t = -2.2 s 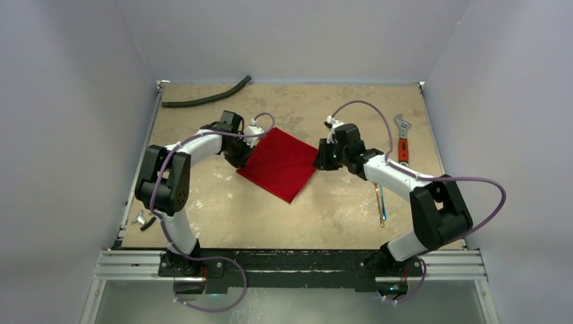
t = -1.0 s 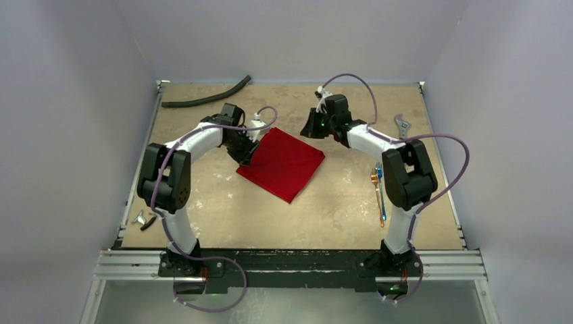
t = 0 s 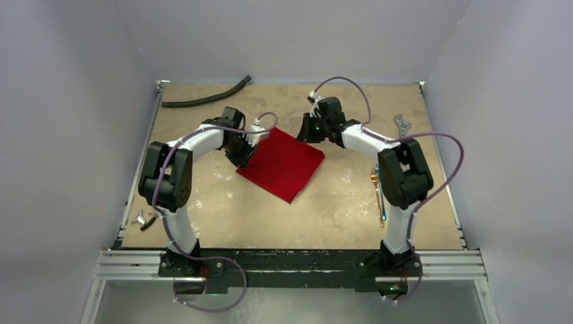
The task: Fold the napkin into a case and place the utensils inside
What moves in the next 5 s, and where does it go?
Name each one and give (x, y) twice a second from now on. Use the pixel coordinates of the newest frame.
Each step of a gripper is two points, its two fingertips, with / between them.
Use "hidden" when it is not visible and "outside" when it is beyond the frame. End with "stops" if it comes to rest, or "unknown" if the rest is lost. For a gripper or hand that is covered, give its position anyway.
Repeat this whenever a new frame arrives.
robot's right gripper: (296, 140)/(299, 140) (294, 167)/(296, 166) (293, 164)/(295, 164) (294, 165)/(296, 165) (291, 142)/(293, 142) (279, 136)/(282, 136) (261, 132)/(263, 132) (262, 135)/(263, 135) (258, 129)/(260, 129) (264, 131)/(265, 131) (265, 130)/(266, 130)

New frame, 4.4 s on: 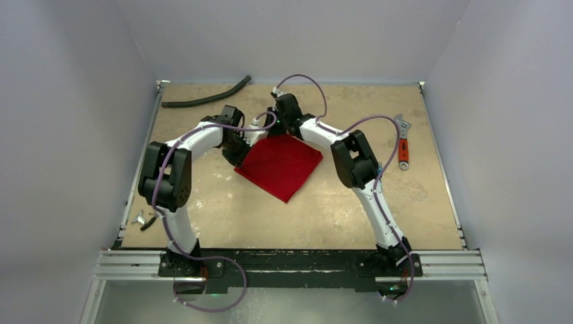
robot's right gripper: (263, 131)/(264, 131) (265, 130)/(266, 130) (265, 130)/(266, 130) (265, 130)/(266, 130) (265, 131)/(266, 131) (264, 131)/(268, 131) (287, 126)/(294, 126) (310, 165)/(310, 165) (316, 158)/(316, 158) stops

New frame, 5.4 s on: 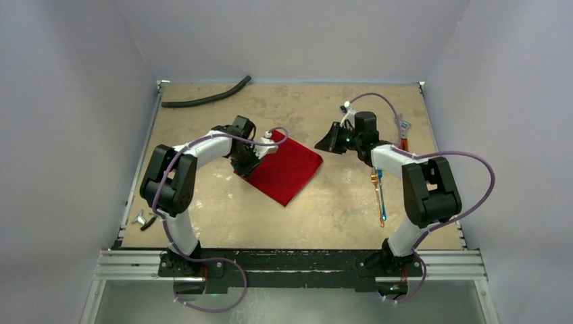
robot's left gripper: (247, 174)/(249, 178) (248, 173)/(250, 176) (248, 173)/(250, 176) (248, 173)/(250, 176) (242, 160)/(247, 165) (216, 116)/(231, 126) (234, 160)/(233, 184) (240, 168)/(235, 182) (241, 170)/(241, 171) (239, 176)/(239, 177) (234, 186)/(234, 187)
robot's right gripper: (315, 146)/(315, 146) (307, 165)/(307, 165) (304, 153)/(304, 153) (301, 156)/(301, 156) (299, 140)/(303, 141) (286, 148)/(307, 139) (294, 158)/(313, 141) (294, 173)/(305, 152) (292, 182)/(299, 160) (283, 200)/(287, 177) (281, 210)/(283, 187)

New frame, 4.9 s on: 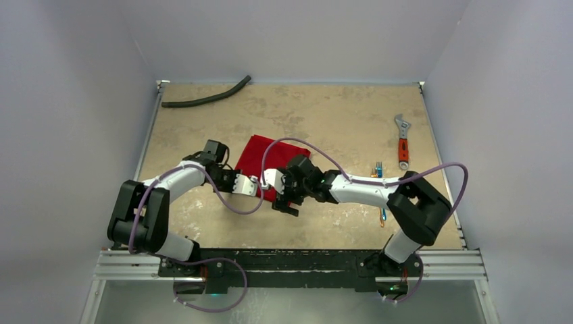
red cloth napkin: (272, 169) (271, 168) (270, 168) (269, 167) (269, 167) (269, 166) (266, 169) (266, 170) (261, 170) (253, 172) (250, 171)
robot's left gripper: (235, 186)/(234, 187) (234, 186)/(233, 187) (233, 186)/(233, 187) (233, 186)/(232, 187) (232, 183)/(232, 184) (231, 177)/(231, 178) (229, 183)/(229, 185) (230, 185)/(229, 186) (223, 187)/(223, 188) (213, 188)/(213, 189) (213, 193)/(213, 194)
robot's right gripper: (281, 210)/(283, 187) (283, 208)/(285, 187) (284, 202)/(285, 191) (283, 200)/(284, 197) (282, 194)/(282, 194) (284, 189)/(284, 189) (281, 203)/(285, 190) (282, 210)/(286, 188) (284, 210)/(287, 186) (272, 210)/(275, 187) (266, 211)/(269, 188)

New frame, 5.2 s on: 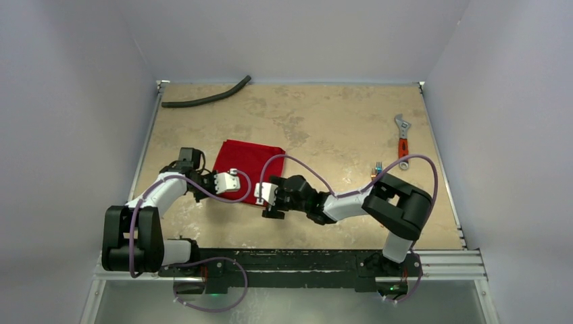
robot's left gripper: (213, 193)/(213, 194) (214, 187)/(214, 188) (214, 187)/(214, 188) (212, 186)/(213, 187) (213, 185)/(214, 186) (214, 176)/(214, 177) (213, 184)/(214, 185) (213, 177)/(213, 179) (213, 176)/(213, 178) (213, 175)/(213, 176) (212, 166)/(212, 167)
robot's right gripper: (266, 207)/(269, 185) (267, 202)/(270, 182) (261, 203)/(263, 184) (265, 195)/(266, 192) (266, 191)/(266, 191) (262, 186)/(263, 185) (262, 211)/(265, 192) (258, 201)/(264, 185) (255, 201)/(259, 192) (261, 195)/(261, 195) (257, 187)/(257, 187)

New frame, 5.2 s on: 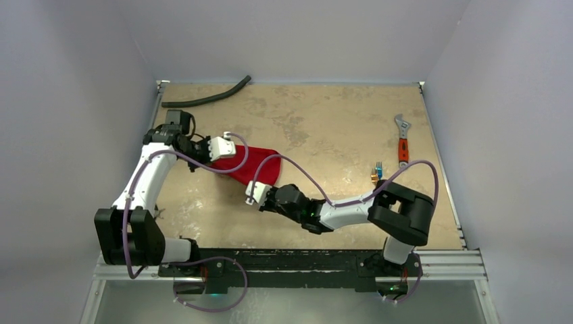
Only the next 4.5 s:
red cloth napkin: (248, 165) (234, 178) (237, 199) (243, 199) (251, 168) (252, 168) (252, 188) (261, 186) (261, 168) (261, 168)
robot's left gripper: (211, 162)/(212, 164) (210, 162)/(210, 164) (211, 178)/(211, 179) (224, 161)/(224, 162) (231, 136)/(231, 137) (222, 122)/(222, 123) (222, 169)/(223, 171) (240, 153)/(240, 154) (233, 119)/(248, 130) (245, 129)/(252, 136)
robot's right gripper: (259, 191)/(259, 191) (264, 183)/(264, 183) (267, 215)/(267, 215) (272, 179)/(272, 179) (275, 159)/(275, 159) (280, 142)/(280, 142) (283, 187)/(283, 187) (289, 162)/(289, 162) (284, 144)/(297, 131) (292, 143)/(295, 141)

